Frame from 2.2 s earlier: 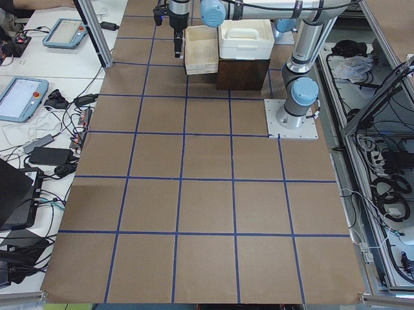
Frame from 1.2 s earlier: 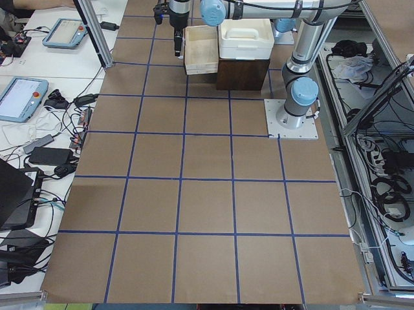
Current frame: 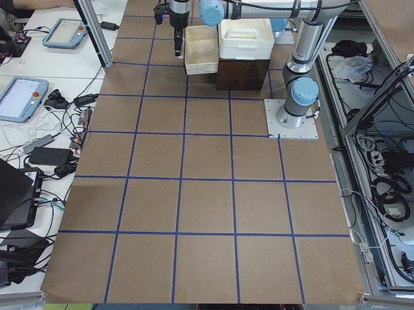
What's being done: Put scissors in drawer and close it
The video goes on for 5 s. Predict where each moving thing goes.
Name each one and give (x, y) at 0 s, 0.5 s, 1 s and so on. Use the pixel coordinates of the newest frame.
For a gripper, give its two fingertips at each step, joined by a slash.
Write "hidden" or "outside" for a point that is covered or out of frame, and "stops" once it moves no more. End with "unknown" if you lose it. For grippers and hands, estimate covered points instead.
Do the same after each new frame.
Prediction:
robot's right gripper: outside outside outside (174, 2)/(186, 2) (175, 6)/(185, 7) (176, 7)/(186, 7) (177, 7)/(186, 8) (178, 8)/(185, 8) (179, 9)/(183, 9) (178, 7)/(182, 8) outside

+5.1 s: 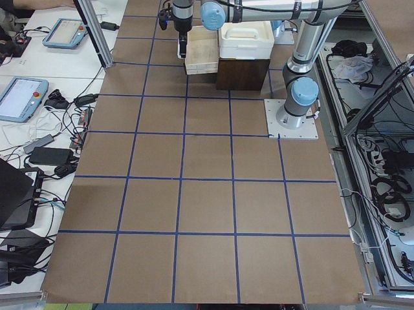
orange-handled scissors: hidden hidden (198, 23) (198, 30) (198, 38) (199, 43) (199, 48) (200, 52) stops
robot's left gripper: (183, 58)/(183, 45) (183, 59)/(183, 45) (183, 58)/(183, 45) (186, 56)/(186, 42) (189, 53)/(189, 39) (189, 56)/(189, 43) (189, 56)/(189, 42) (190, 55)/(189, 41) (191, 56)/(190, 43) (194, 55)/(194, 41) (191, 57)/(191, 43)
robot's right gripper: outside (185, 0)/outside (195, 17)/(201, 17) (195, 30)/(201, 30) (195, 38)/(201, 38) (197, 42)/(202, 42) (197, 47)/(203, 48) (199, 50)/(204, 50) (198, 49)/(206, 50) (191, 42)/(199, 43) (184, 15)/(192, 14)

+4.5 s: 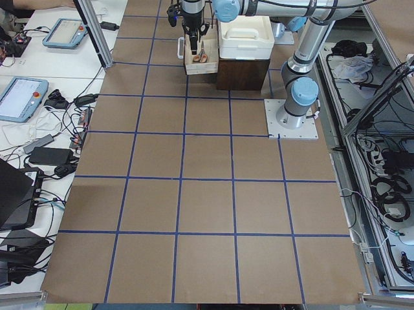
wooden drawer with white handle: (201, 49) (201, 49) (201, 49) (201, 49) (201, 49) (201, 49) (202, 49) (203, 49) (206, 48) (210, 48) (215, 47)
robot's left gripper: (194, 55)/(194, 41) (191, 57)/(191, 43) (179, 50)/(181, 37) (168, 50)/(170, 37) (167, 55)/(166, 43) (168, 59)/(167, 48) (173, 61)/(171, 51) (178, 60)/(176, 50) (183, 57)/(181, 47) (186, 57)/(185, 47) (191, 57)/(189, 48)
robot's right gripper: (191, 42)/(199, 42) (184, 14)/(192, 14) outside outside outside outside outside outside outside stops

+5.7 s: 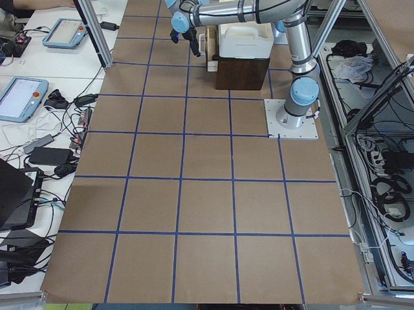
wooden drawer with white handle: (222, 47) (227, 47) (230, 47) stops
robot's left gripper: (200, 59)/(198, 50) (204, 59)/(203, 50) (207, 59)/(206, 51) (208, 60)/(207, 51) (209, 60)/(208, 51) (209, 59)/(207, 50) (200, 57)/(197, 48) (184, 56)/(182, 44) (172, 58)/(172, 46) (177, 54)/(179, 42) (182, 55)/(184, 43)

